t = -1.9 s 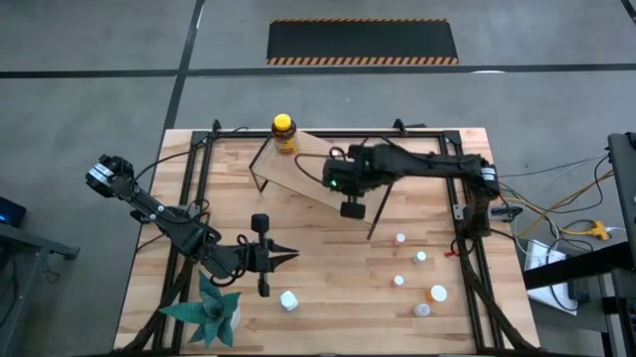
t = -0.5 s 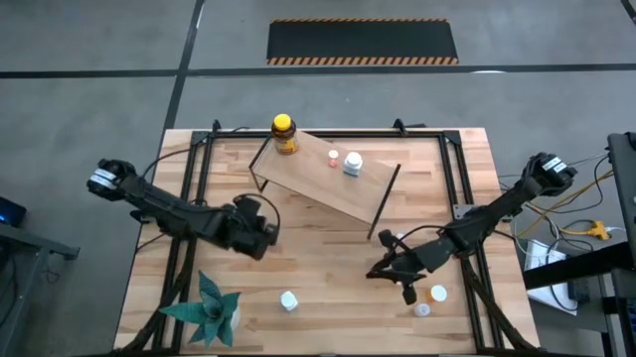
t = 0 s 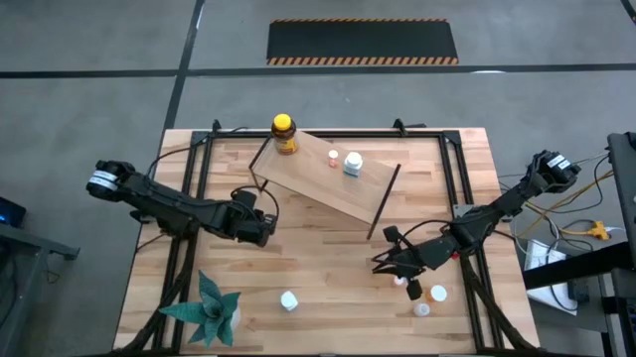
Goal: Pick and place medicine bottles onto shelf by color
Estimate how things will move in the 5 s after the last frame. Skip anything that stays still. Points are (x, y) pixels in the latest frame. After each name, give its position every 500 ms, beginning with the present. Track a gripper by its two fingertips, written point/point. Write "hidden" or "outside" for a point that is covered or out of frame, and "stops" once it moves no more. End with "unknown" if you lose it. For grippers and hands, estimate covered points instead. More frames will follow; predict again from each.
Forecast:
robot's left gripper: (257, 211)/(262, 213) (257, 212)/(268, 215) (253, 213)/(265, 217) (256, 216)/(267, 219) (256, 217)/(266, 220) (260, 218)/(265, 220) (286, 234)/(290, 237) (314, 198)/(318, 203) (291, 169)/(295, 173) stops

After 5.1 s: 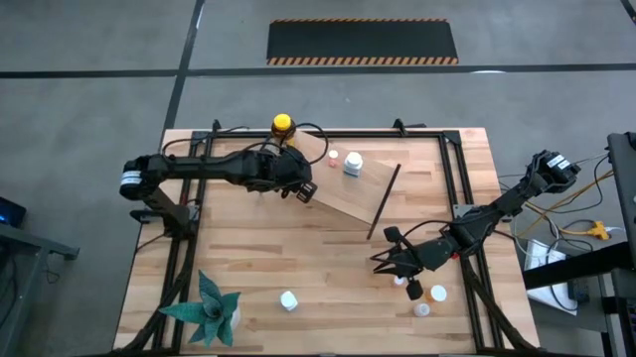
robot's left gripper: (295, 171)/(300, 174) (296, 171)/(300, 175) (295, 171)/(305, 179) (310, 201)/(318, 212) (329, 261)/(334, 276) (324, 266)/(326, 282) (323, 265)/(325, 281) (323, 265)/(324, 281) (321, 261)/(321, 277) stops
robot's right gripper: (373, 272)/(373, 272) (373, 272)/(373, 272) (373, 272)/(373, 272) (373, 272)/(373, 272) (373, 272)/(373, 272) (370, 276)/(369, 273) (364, 285)/(360, 273) (359, 292)/(355, 279) (397, 266)/(403, 253) (400, 242)/(408, 231) (395, 238)/(403, 228)

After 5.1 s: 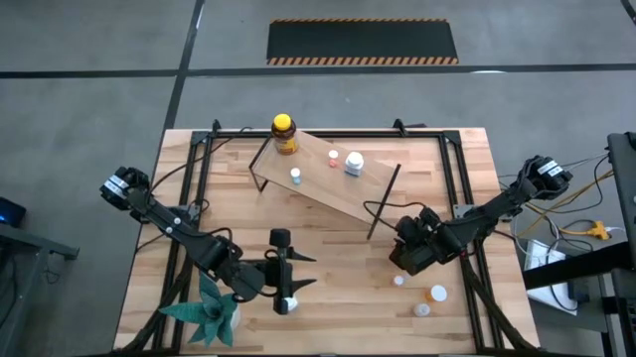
small pink bottle with white cap: hidden hidden hidden hidden hidden hidden hidden hidden (383, 270) (355, 282) (346, 283)
robot's left gripper: (316, 261)/(316, 278) (316, 262)/(316, 278) (314, 262)/(314, 279) (313, 264)/(312, 281) (313, 264)/(313, 281) (313, 264)/(313, 281) (313, 266)/(312, 283) (315, 267)/(314, 284) (326, 272)/(326, 289) (334, 273)/(335, 290) (341, 274)/(341, 291)
robot's right gripper: (394, 239)/(401, 229) (405, 246)/(409, 234) (421, 241)/(424, 229) (421, 241)/(423, 230) (420, 236)/(421, 232) (419, 237)/(422, 231) (416, 235)/(417, 233) (407, 252)/(407, 249) (378, 270)/(377, 266) (349, 282)/(349, 277) (341, 281)/(341, 277)

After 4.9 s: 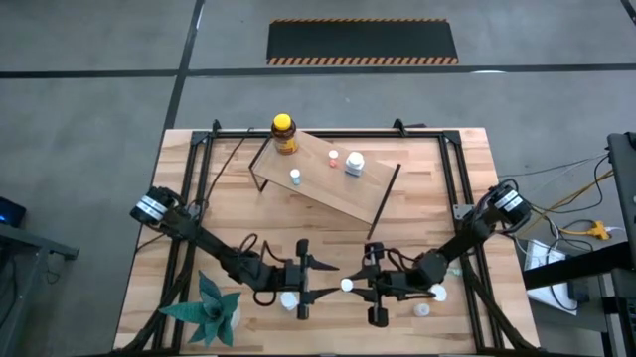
small pink bottle with white cap: (347, 285) (341, 277) (341, 277) (341, 277) (341, 276) (341, 275) (340, 275) (340, 274) (345, 267) (351, 231) (354, 197)
robot's left gripper: (340, 270)/(341, 287) (343, 272)/(342, 288) (343, 275)/(343, 281) (342, 275)/(342, 282) (341, 269)/(341, 276) (341, 269)/(341, 276) (341, 269)/(341, 276) (341, 269)/(341, 276) (340, 263)/(342, 279) (324, 248)/(325, 265) (310, 238)/(311, 255)
robot's right gripper: (342, 283)/(342, 279) (337, 276)/(337, 272) (337, 276)/(337, 272) (337, 281)/(338, 264) (342, 280)/(342, 263) (338, 282)/(338, 265) (338, 278)/(338, 267) (338, 277)/(338, 268) (343, 272)/(343, 263) (350, 232)/(351, 224) (349, 189)/(352, 182)

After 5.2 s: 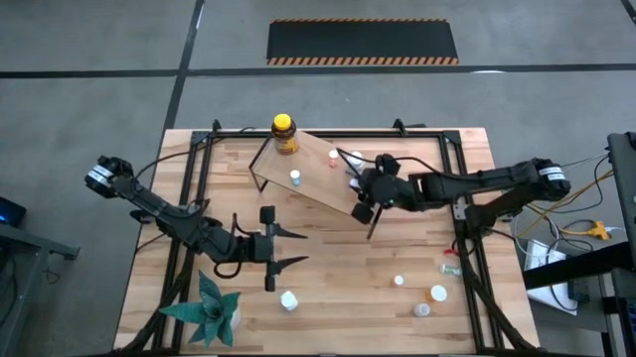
robot's left gripper: (308, 238)/(308, 255) (307, 238)/(308, 254) (307, 238)/(308, 254) (315, 257)/(316, 273) (304, 292)/(310, 304) (281, 307)/(291, 316) (279, 308)/(283, 323) (274, 311)/(270, 326) (288, 294)/(281, 307) stops
robot's right gripper: (350, 184)/(353, 178) (342, 187)/(345, 181) (340, 190)/(345, 180) (351, 206)/(355, 192) (367, 234)/(369, 219) stops

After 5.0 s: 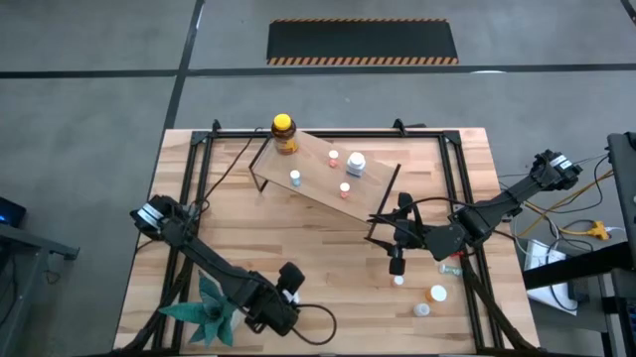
white square medicine bottle: (290, 297) (286, 297) hidden hidden hidden (324, 242) (321, 241) (323, 241) (325, 242) (329, 247) (331, 252)
robot's left gripper: (292, 294)/(280, 308) (291, 294)/(278, 308) (289, 294)/(279, 304) (290, 296)/(283, 304) (311, 225)/(307, 234) (314, 250)/(312, 254) (315, 236)/(319, 247) (321, 233)/(329, 248) (322, 234)/(330, 249) (322, 241)/(326, 250) (326, 247)/(327, 254)
robot's right gripper: (364, 236)/(366, 222) (364, 236)/(366, 222) (365, 236)/(367, 222) (365, 236)/(367, 222) (365, 237)/(367, 223) (370, 237)/(372, 223) (370, 238)/(373, 224) (371, 239)/(373, 225) (371, 239)/(373, 225) (372, 239)/(374, 226) (367, 255)/(367, 240)

